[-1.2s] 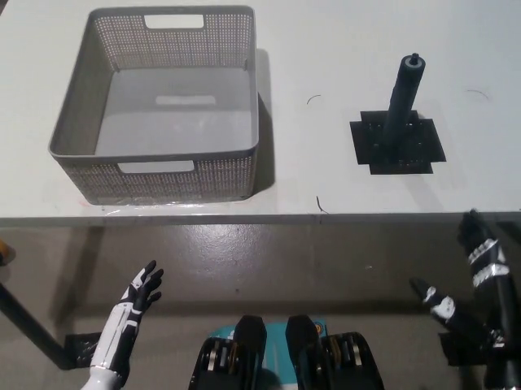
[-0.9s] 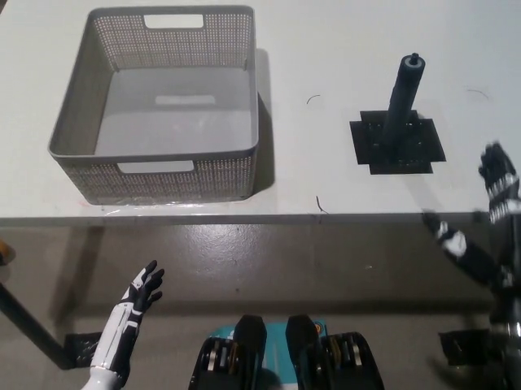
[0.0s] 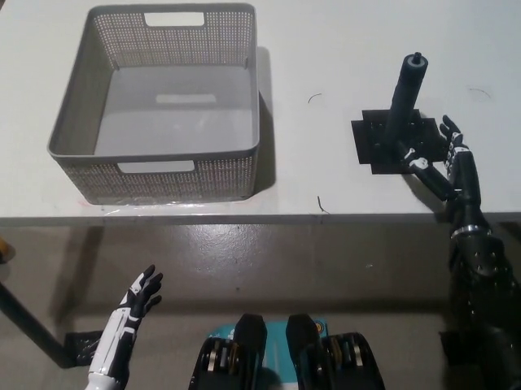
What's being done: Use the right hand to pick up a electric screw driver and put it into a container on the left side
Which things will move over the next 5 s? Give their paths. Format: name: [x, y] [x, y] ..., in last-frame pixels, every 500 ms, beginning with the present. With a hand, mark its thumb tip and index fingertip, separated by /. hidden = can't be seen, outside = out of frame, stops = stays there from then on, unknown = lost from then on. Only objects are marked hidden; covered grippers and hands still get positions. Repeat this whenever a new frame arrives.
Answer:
black cylindrical electric screwdriver: [404, 100] [404, 100] [404, 100] [404, 100] [402, 98] [400, 96] [393, 53] hidden [196, 10] [195, 44] [208, 85]
left robot hand: [142, 285]/[153, 266] [143, 286]/[155, 266] [145, 286]/[156, 266] [146, 286]/[157, 266] [148, 284]/[159, 265] [146, 279]/[157, 259] [144, 277]/[156, 258] [145, 280]/[156, 261] [151, 285]/[162, 266] [160, 289]/[171, 269] [167, 289]/[180, 270]
right robot hand: [397, 142]/[445, 116] [402, 128]/[445, 105] [402, 121]/[441, 97] [393, 107]/[430, 87] [385, 89]/[395, 76] [385, 87]/[380, 75] [375, 39]/[373, 30] outside [153, 0]/[144, 0] [161, 33]/[149, 28] [184, 71]/[171, 63]

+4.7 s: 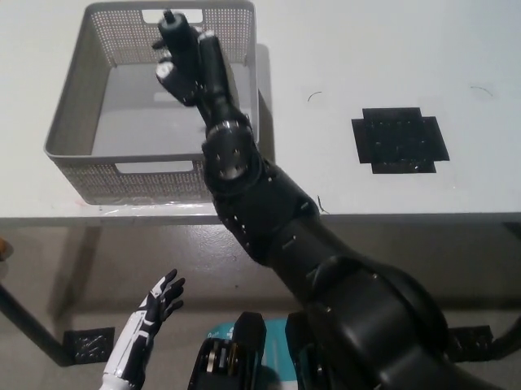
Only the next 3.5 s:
black cylindrical electric screwdriver: [194, 67] [217, 97] [220, 110] [173, 130] [172, 119] [170, 114] [171, 115] [173, 119]
left robot hand: [163, 289]/[175, 270] [169, 289]/[183, 270] [177, 287]/[191, 268] [180, 287]/[195, 268] [177, 288]/[192, 269] [165, 287]/[178, 268] [155, 290]/[168, 271] [151, 294]/[162, 275]
right robot hand: [167, 55]/[153, 46] [195, 81]/[183, 74] [173, 58]/[212, 20] [185, 0]/[236, 0] [293, 34]/[361, 25] [352, 204]/[413, 150] [376, 309]/[426, 248] [377, 334]/[418, 282]

